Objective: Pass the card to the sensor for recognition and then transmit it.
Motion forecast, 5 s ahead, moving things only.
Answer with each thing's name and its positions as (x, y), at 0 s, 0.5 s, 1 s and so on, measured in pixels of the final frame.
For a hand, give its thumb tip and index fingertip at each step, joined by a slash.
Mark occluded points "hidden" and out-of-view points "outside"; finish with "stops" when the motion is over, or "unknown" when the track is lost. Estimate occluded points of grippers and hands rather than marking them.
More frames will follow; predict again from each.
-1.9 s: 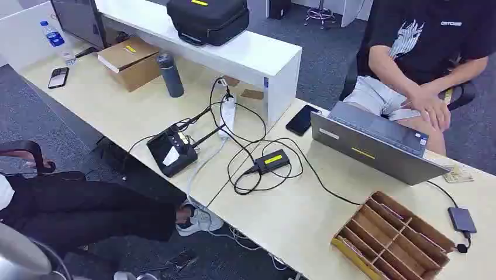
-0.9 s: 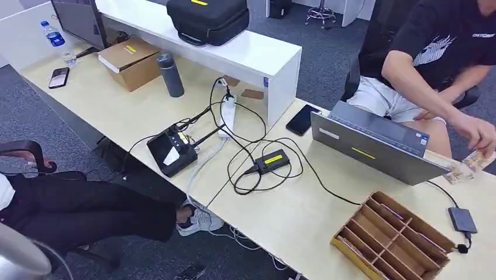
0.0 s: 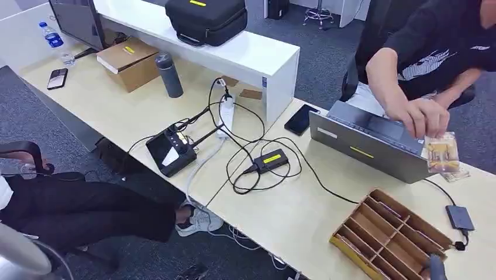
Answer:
yellow printed card: (442, 152) (422, 194) (423, 196) (428, 217) (460, 254) hidden hidden hidden hidden hidden (481, 276)
human hand on the left: (432, 131)/(441, 136) (419, 168)/(423, 175) (412, 173)/(414, 181) (428, 94)/(438, 100) (357, 115)/(351, 121) (336, 110)/(326, 115) (323, 110)/(303, 112) (321, 109)/(297, 107) (318, 103)/(303, 101) (314, 97)/(306, 96) (310, 92)/(305, 91)
human hand on the right: (428, 101)/(419, 112) (424, 108)/(419, 119) (425, 107)/(417, 119) (425, 108)/(419, 119) (415, 104)/(409, 117) (398, 103)/(391, 116) (383, 102)/(376, 112) stops
right robot hand: (425, 279)/(435, 256) (408, 200)/(442, 160) (415, 196)/(416, 187) (424, 209)/(425, 202) (457, 242)/(463, 234) outside outside outside outside outside (472, 265)/(476, 258)

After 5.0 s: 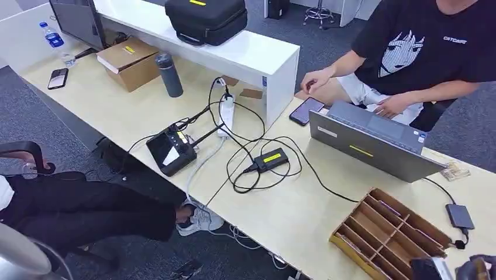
yellow printed card: (481, 276) (441, 197) (411, 151) (400, 145) (444, 161) (459, 171) stops
human hand on the left: (310, 92)/(305, 91) (342, 94)/(337, 97) (391, 118)/(375, 130) (402, 134)/(386, 138) (437, 152)/(440, 157) (434, 153)/(439, 158) (363, 104)/(354, 106) (325, 107)/(300, 105) (314, 94)/(301, 97) (305, 103)/(295, 106) (304, 101)/(295, 107)
human hand on the right: (379, 103)/(373, 113) (382, 104)/(377, 114) (390, 106)/(384, 116) (397, 108)/(390, 117) (396, 109)/(390, 117) (396, 109)/(390, 117) (393, 107)/(389, 117) (388, 106)/(384, 117) stops
right robot hand: (472, 265)/(476, 258) (433, 190)/(439, 181) (401, 144)/(411, 136) (388, 146)/(396, 129) (374, 156)/(407, 111) (348, 202)/(395, 147) (357, 274)/(404, 224) (378, 272)/(411, 229) (360, 279)/(392, 230) (347, 278)/(401, 236) (346, 278)/(397, 244)

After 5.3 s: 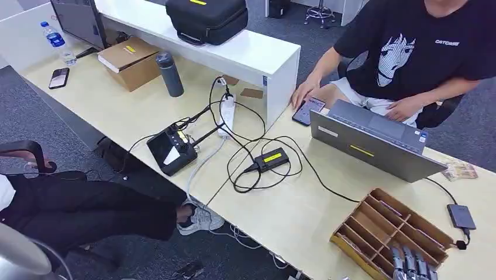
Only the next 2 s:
yellow printed card: hidden (385, 275) (402, 233) (418, 191) (435, 149)
human hand on the left: (303, 100)/(295, 108) (320, 110)/(295, 108) (355, 120)/(336, 124) (390, 131)/(377, 140) (425, 142)/(418, 155)
human hand on the right: (387, 106)/(384, 116) (388, 106)/(384, 116) (391, 107)/(387, 116) (394, 108)/(389, 117) (398, 108)/(391, 117)
right robot hand: (346, 278)/(394, 248) (384, 279)/(391, 269) (399, 235)/(407, 225) (415, 190)/(423, 181) (431, 145)/(439, 137)

